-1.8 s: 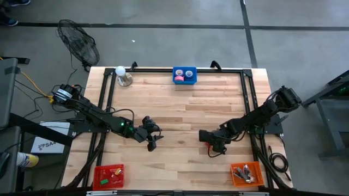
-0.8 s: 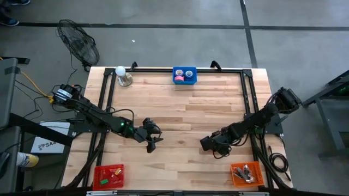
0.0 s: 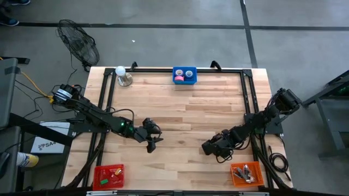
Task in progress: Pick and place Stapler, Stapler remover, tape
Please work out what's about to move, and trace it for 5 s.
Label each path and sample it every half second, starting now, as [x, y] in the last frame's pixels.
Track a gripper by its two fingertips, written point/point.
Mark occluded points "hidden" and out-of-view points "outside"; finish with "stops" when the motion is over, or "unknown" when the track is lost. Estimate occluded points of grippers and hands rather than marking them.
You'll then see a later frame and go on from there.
small red stapler: hidden hidden hidden hidden [185, 127] [178, 118] [177, 115] [176, 117] [172, 116] stops
robot's left gripper: [162, 133]/[163, 139] [162, 134]/[163, 139] [162, 134]/[163, 139] [163, 130]/[164, 135] [168, 123]/[170, 130] [172, 114]/[173, 121] stops
robot's right gripper: [210, 143]/[206, 146] [211, 144]/[207, 146] [210, 145]/[208, 145] [201, 139]/[199, 137] [185, 126]/[184, 123] [177, 119]/[177, 116] [176, 118]/[176, 114] [176, 118]/[175, 114] [172, 118]/[172, 115] stops

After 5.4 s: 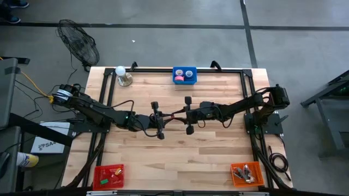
small red stapler: [172, 116] [170, 114] [154, 130] [134, 151] hidden hidden hidden hidden [115, 177] stops
robot's left gripper: [173, 115]/[174, 117] [172, 112]/[172, 114] [157, 127]/[158, 129] [135, 150]/[136, 152] [116, 169]/[118, 171] [111, 169]/[114, 172] [113, 167]/[118, 171] [129, 132]/[133, 137] [149, 106]/[151, 112] [149, 96]/[150, 102] [141, 98]/[141, 103]
robot's right gripper: [172, 118]/[172, 114] [175, 117]/[175, 109] [182, 119]/[182, 110] [182, 119]/[182, 111] [182, 120]/[182, 112] [183, 121]/[182, 113] [183, 119]/[183, 111] [185, 115]/[185, 107] [195, 103]/[195, 94] [205, 92]/[205, 85] [210, 88]/[211, 81]

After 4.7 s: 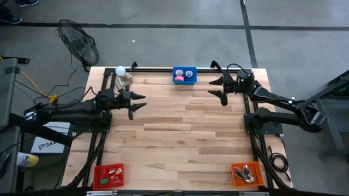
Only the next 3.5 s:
robot's left gripper: [146, 97]/[147, 103] [139, 97]/[140, 103] [137, 96]/[138, 102] [136, 98]/[138, 104] [133, 99]/[135, 104] stops
robot's right gripper: [207, 91]/[208, 84] [210, 91]/[211, 83] [214, 95]/[215, 88] [213, 103]/[215, 95] [218, 103]/[220, 96] [217, 107]/[219, 99] stops

